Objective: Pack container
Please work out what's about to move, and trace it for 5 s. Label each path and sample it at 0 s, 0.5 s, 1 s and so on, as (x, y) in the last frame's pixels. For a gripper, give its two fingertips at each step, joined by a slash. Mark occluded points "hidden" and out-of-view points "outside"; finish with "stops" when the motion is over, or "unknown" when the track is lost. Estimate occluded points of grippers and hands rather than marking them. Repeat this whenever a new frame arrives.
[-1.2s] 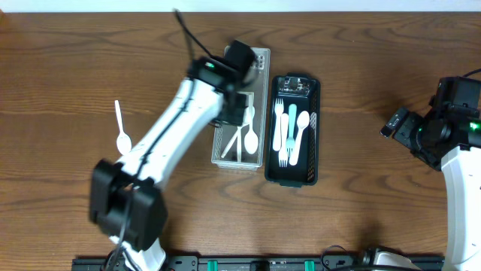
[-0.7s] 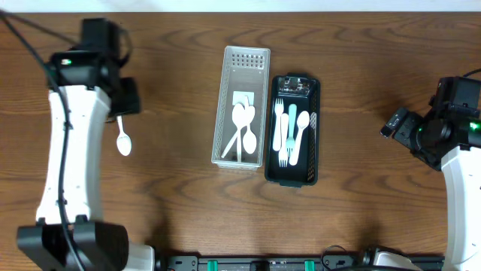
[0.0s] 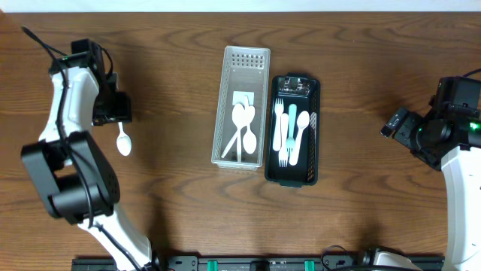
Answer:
white plastic spoon: (123, 128) (123, 128) (123, 128) (124, 132) (155, 118) (217, 116) (242, 123) stops
robot's left gripper: (104, 123)/(127, 121) (109, 127)/(126, 127) (116, 131)/(131, 130) (125, 133)/(126, 133) (142, 116)/(143, 116) (226, 111)/(226, 111) (234, 117)/(248, 121) (147, 73)/(191, 77) (81, 115)/(138, 111) stops
robot's right gripper: (389, 127)/(423, 151) (389, 127)/(423, 151) (389, 127)/(423, 151) (389, 127)/(423, 151) (389, 127)/(423, 150) (389, 127)/(423, 150) (389, 125)/(424, 147) (360, 93)/(399, 93) (369, 102)/(420, 86) (365, 109)/(413, 95) (365, 109)/(413, 97)

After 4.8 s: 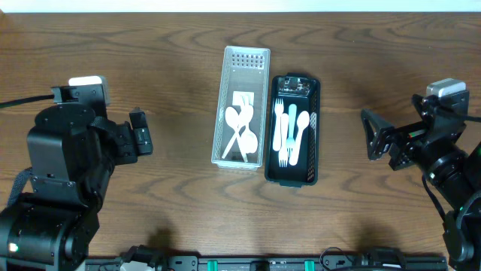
robot's left gripper: (80, 115)/(137, 111) (80, 115)/(137, 111) (80, 115)/(137, 111) (80, 115)/(137, 111) (80, 115)/(137, 111) (80, 115)/(137, 111) (80, 115)/(137, 111) (52, 144)/(111, 131) (83, 160)/(130, 147) (104, 170)/(145, 159) (111, 171)/(150, 161)
robot's right gripper: (363, 110)/(410, 97) (368, 105)/(418, 91) (366, 163)/(422, 137) (339, 177)/(378, 156) (334, 172)/(371, 156) stops

